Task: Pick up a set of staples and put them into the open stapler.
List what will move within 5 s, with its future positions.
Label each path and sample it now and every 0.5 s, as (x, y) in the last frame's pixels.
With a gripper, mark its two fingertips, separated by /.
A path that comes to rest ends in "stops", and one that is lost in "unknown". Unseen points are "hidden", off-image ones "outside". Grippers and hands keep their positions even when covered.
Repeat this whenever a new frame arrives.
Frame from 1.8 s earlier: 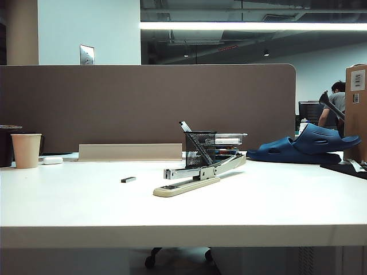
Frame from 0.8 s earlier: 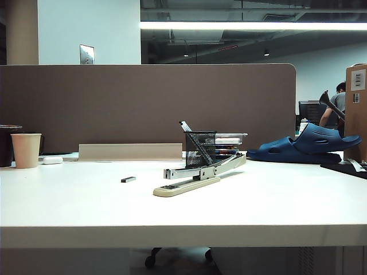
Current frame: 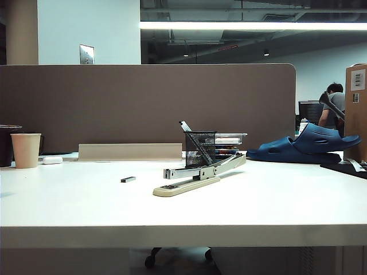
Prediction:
silver strip of staples: (128, 179) (128, 179) (128, 179) (128, 179) (128, 179) (128, 179) (128, 179) (127, 179) (130, 180) (134, 180) (136, 174)
robot's left gripper: outside (88, 26)/(99, 22) (106, 108)/(122, 106) (116, 148)/(136, 145) (124, 167)/(144, 164) (120, 177)/(139, 176) (122, 180)/(138, 182) (125, 181)/(131, 182) (126, 181)/(131, 181) (129, 180)/(133, 180) (130, 174)/(140, 174)
robot's right gripper: outside outside outside (361, 92)/(361, 92) (339, 90)/(339, 90) stops

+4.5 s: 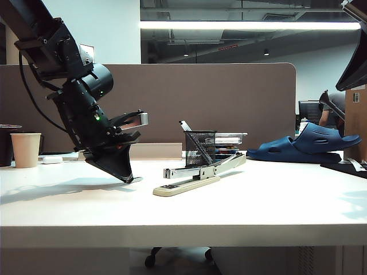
silver strip of staples: (134, 180) (136, 174) (150, 161) (179, 144) (188, 146) (183, 154) (184, 159) (183, 166) (183, 168) stops
robot's left gripper: (129, 180)/(133, 180) (130, 174)/(140, 175) (149, 165)/(157, 161) (165, 142)/(172, 136) (176, 149)/(185, 148) (176, 152)/(186, 149) (182, 154)/(193, 151) (176, 163)/(187, 161) (174, 165)/(185, 163) (175, 125)/(186, 124) (113, 63)/(114, 63)
robot's right gripper: (338, 90)/(338, 90) (338, 90)/(338, 90) (338, 91)/(338, 91) (338, 91)/(338, 91) (339, 91)/(339, 91) (339, 91)/(339, 91) (339, 91)/(339, 91) (339, 91)/(339, 91) (339, 91)/(339, 91) (336, 86)/(336, 86) (346, 65)/(346, 65)

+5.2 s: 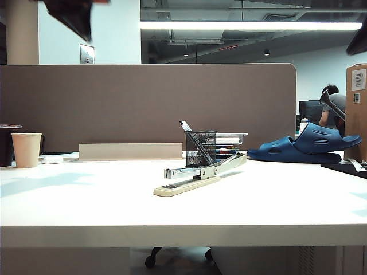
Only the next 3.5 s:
robot's left gripper: (88, 37)/(89, 37) outside outside outside outside outside outside outside
robot's right gripper: (349, 53)/(349, 53) (366, 19)/(366, 19) outside outside outside outside outside outside

